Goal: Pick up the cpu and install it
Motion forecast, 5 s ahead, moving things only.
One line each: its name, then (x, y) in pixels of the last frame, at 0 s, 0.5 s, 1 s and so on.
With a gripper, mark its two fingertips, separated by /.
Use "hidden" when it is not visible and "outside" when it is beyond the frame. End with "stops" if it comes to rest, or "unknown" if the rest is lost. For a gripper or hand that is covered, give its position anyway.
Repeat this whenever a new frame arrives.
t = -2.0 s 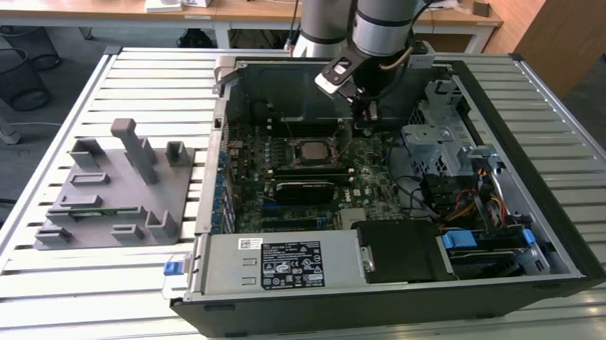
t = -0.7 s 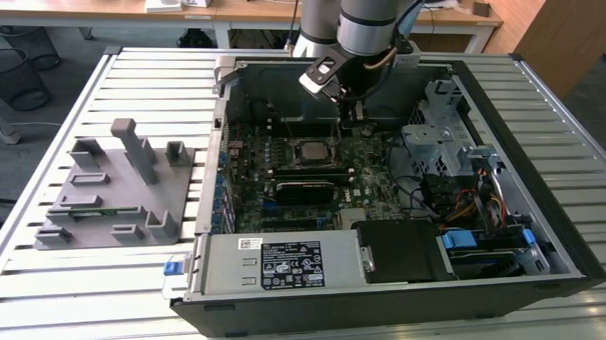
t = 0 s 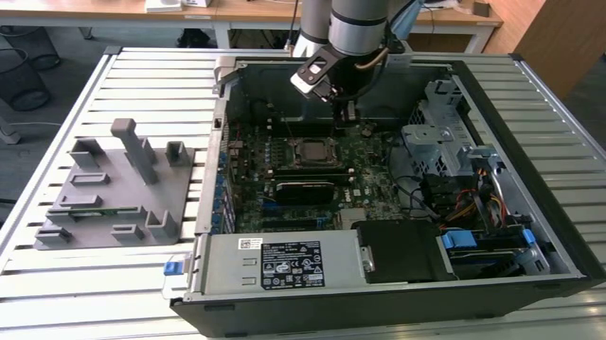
metal CPU socket locking lever: (330, 144) (327, 145) (325, 146) (322, 147) (319, 149) (317, 152) (316, 154) (315, 156) stops
gripper: (336, 140)/(336, 139) (331, 140)/(331, 140) (326, 142)/(326, 141) (321, 145)/(321, 144) (315, 145)/(315, 145) (308, 147)/(308, 146) (305, 149)/(305, 149) (302, 151)/(302, 151) (301, 153)/(301, 152) stops

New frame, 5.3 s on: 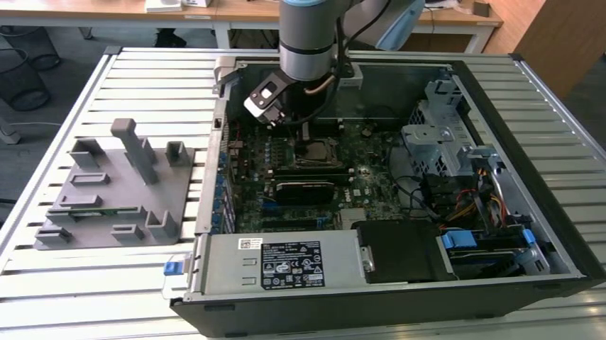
gripper: (300, 157)/(299, 156) (299, 157)/(299, 157) (299, 156)/(299, 156) (299, 155)/(299, 155) (302, 155)/(302, 155) (306, 155)/(306, 155) (309, 155)/(309, 155) (312, 155)/(312, 155) (314, 155)/(314, 155) stops

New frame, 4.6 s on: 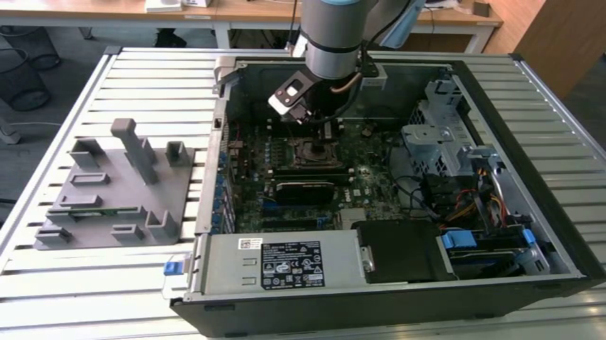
gripper: (317, 155)/(317, 155) (318, 155)/(318, 155) (319, 153)/(319, 153) (319, 150)/(319, 150) (320, 145)/(320, 145) (320, 141)/(320, 141) (320, 137)/(320, 137) stops

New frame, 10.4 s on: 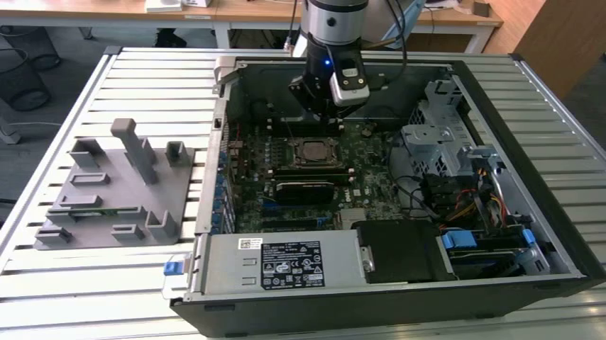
gripper: (324, 135)/(323, 135) (324, 135)/(323, 135) (324, 136)/(324, 136) (324, 136)/(324, 136) (324, 133)/(323, 133) (321, 133)/(321, 133) (315, 133)/(315, 133) (310, 133)/(310, 133) (304, 134)/(303, 134) (295, 134)/(295, 134) (290, 134)/(290, 134)

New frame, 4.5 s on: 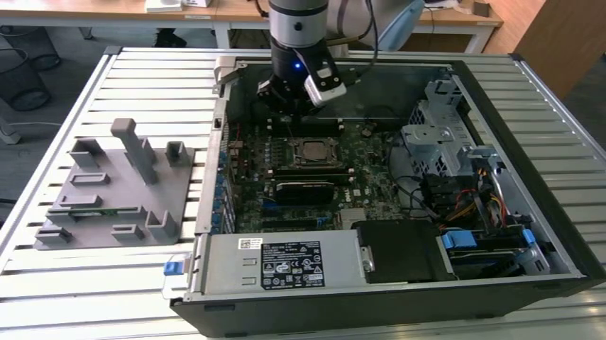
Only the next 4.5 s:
gripper: (295, 134)/(295, 134) (290, 134)/(290, 134) (285, 134)/(285, 134) (282, 134)/(281, 134) (280, 132)/(280, 132) (279, 129)/(279, 129) (277, 128)/(277, 128) (276, 127)/(276, 127) (278, 126)/(277, 126) (283, 126)/(283, 126)

